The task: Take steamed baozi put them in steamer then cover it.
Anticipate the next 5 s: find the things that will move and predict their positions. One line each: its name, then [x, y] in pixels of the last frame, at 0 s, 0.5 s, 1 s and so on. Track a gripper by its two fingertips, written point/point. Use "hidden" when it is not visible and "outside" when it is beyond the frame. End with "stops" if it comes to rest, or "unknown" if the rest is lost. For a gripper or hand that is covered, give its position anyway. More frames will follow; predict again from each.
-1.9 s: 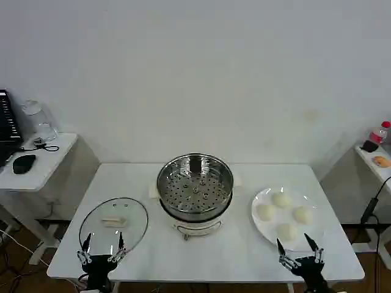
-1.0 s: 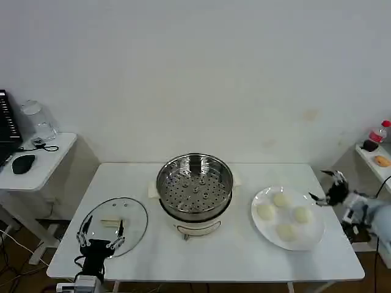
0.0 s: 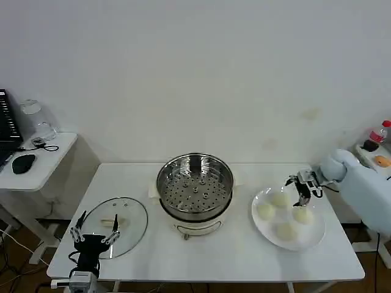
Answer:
white baozi: [282, 199] [282, 199] [282, 199] [282, 199] [283, 189] [252, 169] [221, 149] [201, 161] [193, 170] [190, 170] [189, 170]
robot's left gripper: [90, 209]/[117, 212] [87, 209]/[114, 212] [87, 208]/[114, 211] [89, 208]/[117, 211] [90, 208]/[117, 211] [86, 211]/[112, 214] [81, 214]/[108, 215] [78, 216]/[105, 217] [77, 216]/[104, 217] [77, 215]/[104, 216] [80, 212]/[107, 213]
robot's right gripper: [291, 208]/[284, 191] [289, 209]/[283, 193] [285, 209]/[279, 193] [284, 207]/[279, 195] [285, 192]/[280, 179] [267, 156]/[261, 142] [219, 153]/[210, 140] [203, 171]/[191, 162] [198, 177]/[185, 169] [197, 176]/[181, 167] [207, 162]/[191, 150]

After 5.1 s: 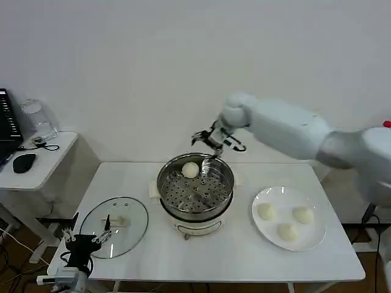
white baozi: [266, 212] [266, 212] [266, 212] [266, 212] [266, 212] [265, 212] [266, 199] [253, 171] [216, 161] [180, 172] [176, 183]
robot's left gripper: [82, 210]/[108, 212] [83, 202]/[110, 205] [82, 202]/[108, 205] [77, 202]/[103, 204] [74, 202]/[101, 205] [73, 203]/[100, 205] [73, 203]/[100, 205] [74, 199]/[100, 201] [69, 196]/[96, 198] [63, 196]/[91, 198] [63, 196]/[91, 198]
robot's right gripper: [216, 159]/[201, 146] [272, 186]/[261, 168] [281, 214]/[273, 194] [277, 221]/[272, 202] [270, 222]/[264, 204] [266, 222]/[262, 208] [270, 211]/[266, 197] [252, 172]/[248, 157] [203, 169]/[200, 154] [177, 183]/[175, 168] [173, 195]/[171, 181]

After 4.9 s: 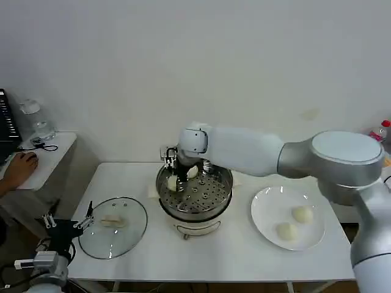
white baozi: [287, 231] [287, 231] [287, 231] [287, 231] [287, 231] [287, 231] [287, 231] [286, 230] [286, 211] [267, 176] [225, 156]
robot's left gripper: [63, 196]/[91, 198] [65, 197]/[92, 199] [70, 195]/[97, 197] [82, 198]/[108, 201] [82, 201]/[108, 204] [80, 202]/[106, 205] [76, 203]/[103, 206] [76, 203]/[103, 206] [77, 202]/[103, 206] [76, 201]/[102, 205] [70, 200]/[97, 203]
robot's right gripper: [174, 193]/[171, 179] [175, 196]/[172, 177] [202, 179]/[199, 160] [268, 193]/[262, 172] [301, 221]/[293, 201] [300, 241]/[291, 221] [291, 242]/[284, 223] [285, 239]/[281, 225] [288, 226]/[283, 212] [271, 178]/[265, 162] [226, 167]/[217, 152]

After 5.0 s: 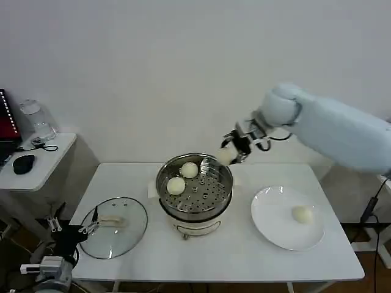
white baozi: [225, 156] [197, 184] [193, 199] [195, 201] stops
white baozi: [303, 214] [303, 214] [303, 214] [303, 214] [303, 214] [303, 214] [303, 214] [303, 214] [303, 214] [302, 210] [292, 191]
robot's left gripper: [70, 200]/[97, 203] [62, 201]/[90, 203] [60, 202]/[89, 203] [62, 201]/[90, 202] [67, 199]/[94, 201] [77, 195]/[103, 199] [80, 194]/[106, 199] [76, 196]/[102, 200] [73, 197]/[99, 201] stops
robot's right gripper: [226, 167]/[217, 152] [198, 196]/[186, 183] [198, 210]/[184, 199] [202, 207]/[185, 195] [211, 175]/[198, 158] [273, 179]/[265, 159] [312, 211]/[306, 191] [313, 222]/[309, 203] [304, 223]/[300, 205] [300, 222]/[297, 209] [296, 203]/[293, 189]

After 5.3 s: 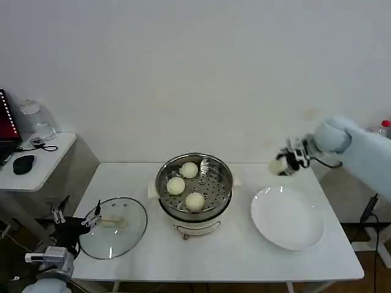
white baozi: [278, 167] [251, 172] [223, 178] [207, 181] stops
robot's left gripper: [73, 193]/[100, 197] [71, 192]/[98, 195] [67, 193]/[95, 196] [66, 192]/[94, 195] [66, 192]/[94, 195] [69, 193]/[96, 195] [76, 195]/[102, 198] [82, 201]/[107, 205] [87, 206]/[105, 217] [102, 212]/[111, 226] [108, 207]/[114, 221]
robot's right gripper: [277, 177]/[274, 162] [225, 167]/[223, 152] [205, 181]/[204, 166] [206, 192]/[205, 178] [208, 192]/[207, 174] [209, 182]/[210, 163] [214, 166]/[221, 146] [231, 149]/[250, 134] [321, 187]/[348, 185] [357, 206]/[388, 207] [369, 214]/outside

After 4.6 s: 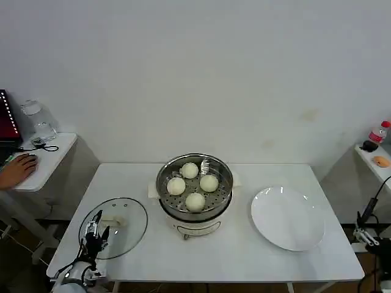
glass lid with cream handle: [114, 228] [113, 227] [112, 227] [111, 225] [102, 209] [109, 188] [140, 178] [172, 176] [186, 179] [193, 182] [195, 183]
robot's left gripper: [105, 212]/[112, 226] [109, 205]/[113, 219] [112, 209]/[112, 209] [112, 208]/[112, 208] [103, 198]/[103, 198] [97, 170]/[97, 170] [134, 154]/[134, 154] [170, 154]/[170, 154] [186, 156]/[186, 156] [194, 159]/[194, 159] [195, 161]/[195, 161]
robot's right gripper: [360, 208]/outside [370, 216]/outside [374, 217]/outside [375, 218]/outside [369, 217]/outside [358, 219]/[389, 220] [343, 219]/[372, 219] [329, 220]/[357, 220] [321, 221]/[348, 220] [318, 222]/[345, 221] [316, 222]/[342, 221]

